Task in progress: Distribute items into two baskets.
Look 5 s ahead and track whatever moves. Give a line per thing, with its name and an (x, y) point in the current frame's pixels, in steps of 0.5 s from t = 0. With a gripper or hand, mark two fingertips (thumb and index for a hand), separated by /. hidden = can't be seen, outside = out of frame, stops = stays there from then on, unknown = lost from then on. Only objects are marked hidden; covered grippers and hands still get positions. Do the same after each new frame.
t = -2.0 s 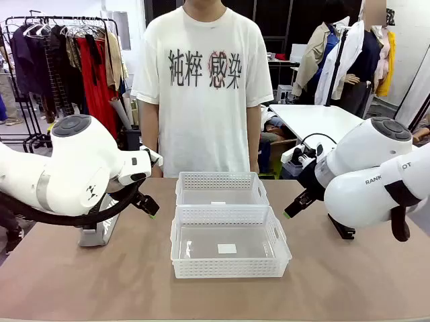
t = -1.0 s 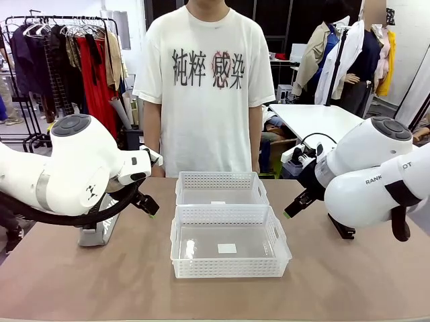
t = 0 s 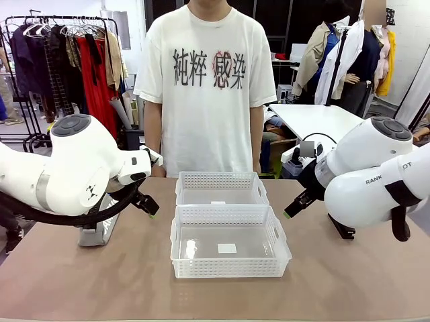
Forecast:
robot's left gripper: (154, 215)/(132, 202) (158, 210)/(135, 199) (158, 196)/(136, 189) (168, 177)/(148, 176) (170, 175)/(150, 176) (177, 158)/(160, 171) (170, 101)/(166, 130) (152, 79)/(157, 113) (151, 79)/(157, 114) (151, 79)/(157, 114) (149, 76)/(156, 112)
robot's right gripper: (306, 201)/(287, 215) (303, 203)/(284, 216) (299, 193)/(277, 200) (292, 187)/(268, 181) (288, 186)/(264, 177) (281, 183)/(256, 165) (261, 139)/(246, 109) (263, 107)/(255, 75) (270, 108)/(263, 74) (270, 107)/(263, 74) (270, 102)/(264, 66)

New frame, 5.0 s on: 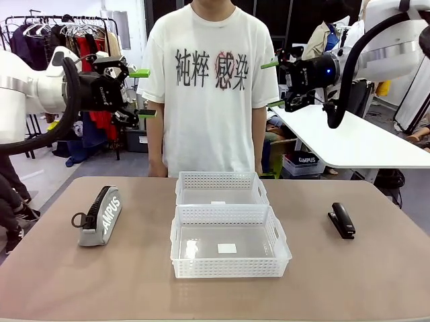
hand on the left: (166, 178)/(161, 184) (166, 178)/(161, 184) (166, 178)/(161, 184) (163, 177)/(156, 184) (144, 172)/(131, 185) (130, 166)/(112, 185) (134, 161)/(116, 181) (140, 162)/(121, 181) (143, 164)/(124, 182) stops
robot's left gripper: (149, 76)/(156, 112) (150, 62)/(157, 100) (153, 60)/(158, 100) (154, 60)/(158, 99) (154, 60)/(158, 99) (154, 60)/(158, 99) (154, 60)/(158, 99) (154, 94)/(144, 127) (125, 141)/(102, 153) (125, 146)/(102, 153) (121, 151)/(96, 156)
robot's right gripper: (270, 102)/(264, 66) (288, 94)/(286, 55) (300, 99)/(300, 62) stops

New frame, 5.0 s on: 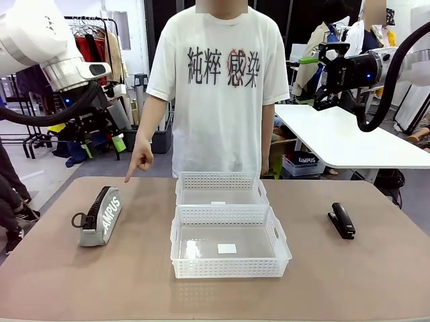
gray CAMPUS pencil case: (100, 217) (100, 217) (100, 217) (100, 217) (100, 217) (100, 217) (100, 217) (99, 218) (101, 211) (98, 176) (103, 127)
hand on the left: (144, 164)/(126, 182) (146, 164)/(128, 182) (148, 164)/(130, 182) (148, 164)/(130, 182) (148, 164)/(131, 182) (148, 164)/(132, 182) (148, 163)/(131, 182) (149, 162)/(133, 180) (150, 160)/(134, 178) (155, 150)/(146, 166) (172, 170)/(168, 176)
robot's left gripper: (121, 151)/(96, 156) (111, 182)/(81, 180) (106, 195)/(77, 191) (112, 201)/(82, 197) (110, 202)/(80, 198) (111, 212)/(82, 207) (109, 211)/(88, 208) (102, 208)/(96, 208) (102, 203)/(99, 203) (99, 166)/(95, 166) (105, 118)/(101, 118)

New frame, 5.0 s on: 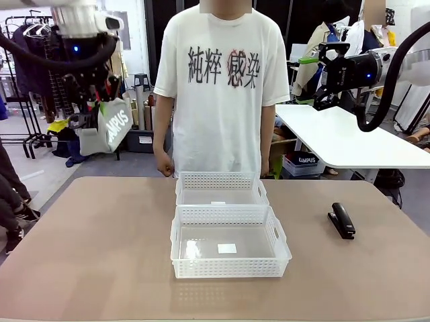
gray CAMPUS pencil case: (103, 127) (100, 98) (101, 95) (101, 95) (101, 95) (101, 95) (102, 96) (106, 99) (123, 101) (157, 110) (182, 121)
hand on the left: (172, 170)/(168, 176) (174, 172)/(170, 177) (172, 170)/(169, 175) (172, 164)/(169, 171) (191, 162)/(189, 182) (196, 172)/(194, 195) (196, 173)/(194, 196) (197, 172)/(195, 196) (197, 171)/(195, 195) (197, 169)/(195, 193) (191, 166)/(189, 187)
hand on the right: (261, 172)/(262, 177) (259, 172)/(261, 178) (258, 171)/(260, 177) (257, 170)/(259, 176) (253, 169)/(254, 175) (249, 168)/(251, 174) (252, 167)/(253, 174) (257, 169)/(258, 175) (259, 170)/(261, 176) (259, 172)/(263, 178) (257, 167)/(263, 168)
robot's left gripper: (105, 118)/(101, 118) (101, 87)/(97, 87) (102, 82)/(98, 82) (102, 82)/(98, 82) (102, 82)/(98, 82) (102, 82)/(98, 82) (102, 82)/(98, 82) (104, 85)/(100, 85) (124, 89)/(121, 88) (155, 101)/(154, 100) (187, 109)/(186, 107)

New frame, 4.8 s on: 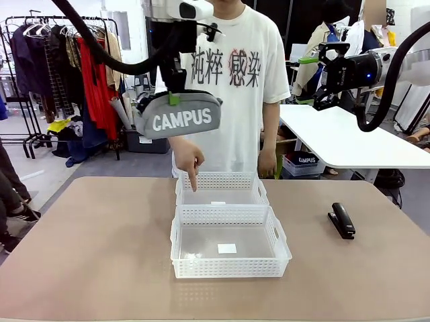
gray CAMPUS pencil case: (178, 115) (188, 129) (199, 143) (205, 151) (205, 152) (205, 152) (205, 152) (205, 152) (205, 152) (205, 152) (208, 157)
hand on the left: (197, 168)/(195, 191) (183, 164)/(181, 180) (170, 160)/(167, 170) (162, 159)/(159, 164) (162, 160)/(159, 165) (164, 161)/(161, 166) (165, 161)/(163, 167) (166, 162)/(163, 167) (165, 165)/(162, 171) (164, 168)/(161, 173) (165, 169)/(163, 175)
hand on the right: (259, 174)/(264, 178) (255, 158)/(262, 152) (250, 142)/(260, 126) (249, 135)/(261, 111) (252, 140)/(266, 111) (254, 141)/(270, 111) (255, 138)/(269, 116) (257, 131)/(266, 126) (254, 151)/(262, 166) (251, 167)/(259, 190) (250, 167)/(256, 190)
robot's left gripper: (176, 105)/(175, 103) (196, 122)/(196, 120) (199, 140)/(198, 138) stops

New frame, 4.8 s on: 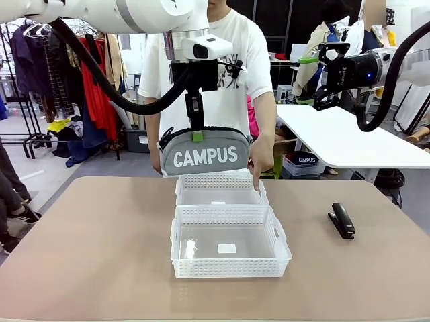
gray CAMPUS pencil case: (205, 152) (212, 164) (219, 180) (226, 205) (231, 216) (232, 217) (232, 223) (232, 230) (232, 239) (232, 243) (232, 243)
hand on the left: (163, 169)/(161, 174) (168, 170)/(165, 175) (172, 171)/(170, 176) (173, 171)/(171, 176) (174, 171)/(171, 176) (174, 171)/(171, 176) (174, 171)/(171, 176) (173, 171)/(170, 176) (171, 170)/(169, 175) stops
hand on the right: (251, 168)/(257, 191) (248, 166)/(254, 189) (246, 165)/(252, 187) (246, 166)/(252, 188) (249, 169)/(253, 191) (250, 170)/(253, 192) (251, 172)/(254, 195) (251, 175)/(255, 197) (249, 176)/(251, 198) stops
robot's left gripper: (199, 141)/(199, 139) (199, 143)/(199, 141) (214, 169)/(214, 167) (221, 193)/(221, 191) (228, 207)/(228, 205) (229, 207)/(229, 205) (228, 215)/(228, 213) (229, 221)/(229, 218) (230, 228)/(229, 226) (229, 233)/(228, 224) (229, 235)/(227, 216)

